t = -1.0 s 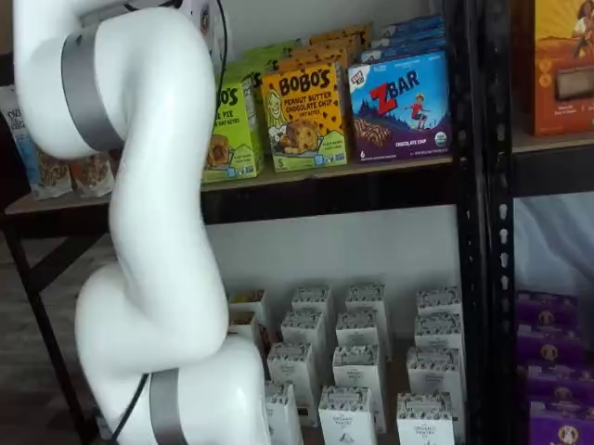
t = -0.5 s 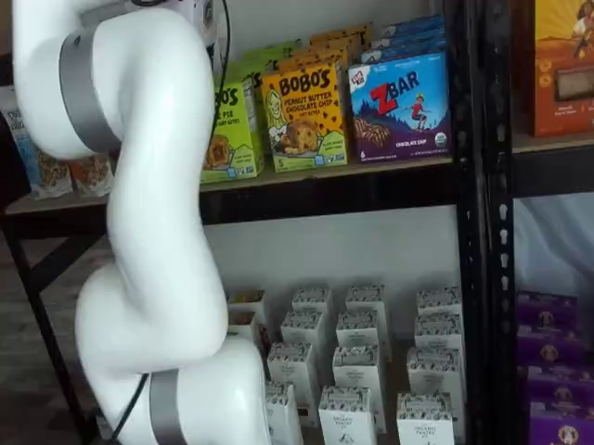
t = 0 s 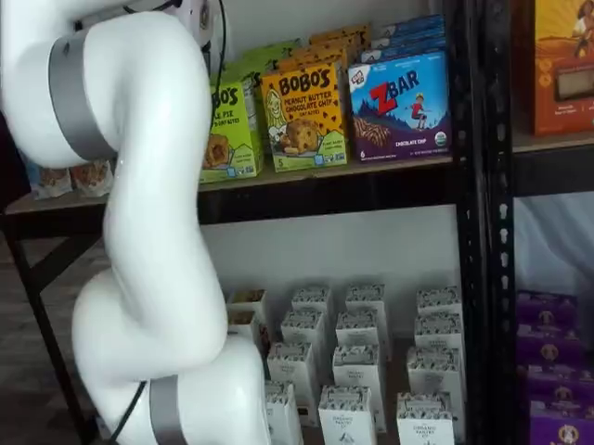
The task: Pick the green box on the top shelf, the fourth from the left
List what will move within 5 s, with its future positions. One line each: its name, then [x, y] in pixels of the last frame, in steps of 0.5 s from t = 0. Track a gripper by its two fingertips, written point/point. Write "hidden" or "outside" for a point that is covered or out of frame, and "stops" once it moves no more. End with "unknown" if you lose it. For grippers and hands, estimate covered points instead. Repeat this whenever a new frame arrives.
robot gripper: [148, 104]/[202, 96] [152, 104]/[206, 96] [161, 105]/[213, 97] [169, 106]/[219, 98] [176, 107]/[223, 99] [180, 108]/[225, 100] [183, 108]/[226, 101] [185, 108]/[227, 101] stops

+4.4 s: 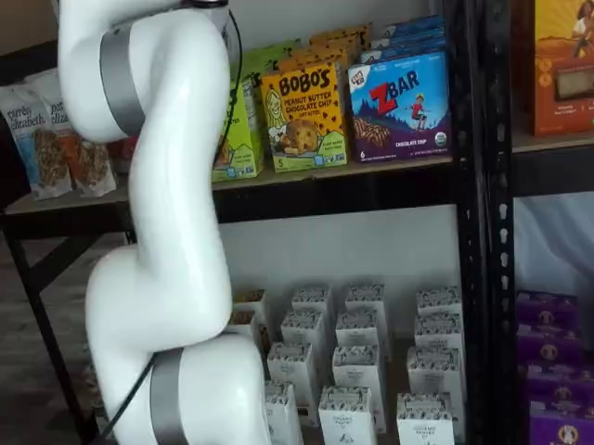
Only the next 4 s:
green Bobo's apple pie box: [226, 131] [226, 131] [226, 131] [226, 131] [224, 130] [218, 129] [210, 130] [202, 131] [193, 132]
robot gripper: [187, 108]/[227, 101] [189, 108]/[227, 101] [190, 108]/[226, 101] [190, 108]/[226, 101] [189, 107]/[224, 100] [182, 106]/[219, 98] [173, 106]/[212, 99] [163, 106]/[204, 99] [153, 107]/[196, 99]

